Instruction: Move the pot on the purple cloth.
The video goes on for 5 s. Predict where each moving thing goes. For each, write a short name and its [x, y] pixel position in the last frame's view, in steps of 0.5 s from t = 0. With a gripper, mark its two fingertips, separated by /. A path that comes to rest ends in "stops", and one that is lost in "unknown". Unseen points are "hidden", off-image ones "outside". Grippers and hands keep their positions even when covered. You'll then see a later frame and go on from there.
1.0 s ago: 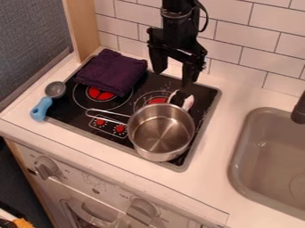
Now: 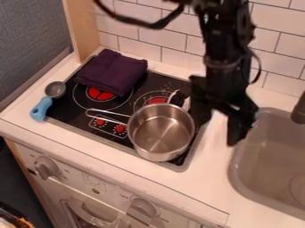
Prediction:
steel pot with wire handle: [158, 131] [158, 131] [160, 131] [164, 133] [170, 133] [162, 108] [154, 83] [139, 66] [124, 49] [115, 54] [118, 63]
black robot gripper: [198, 125]/[232, 144] [186, 132]/[218, 154] [180, 148]/[211, 172] [185, 151]/[202, 166] [189, 152]/[196, 162] [187, 124]/[194, 131] [184, 95]/[191, 99] [165, 75]/[172, 79] [147, 55]/[153, 59] [136, 58]/[144, 62] [132, 62]/[147, 65]

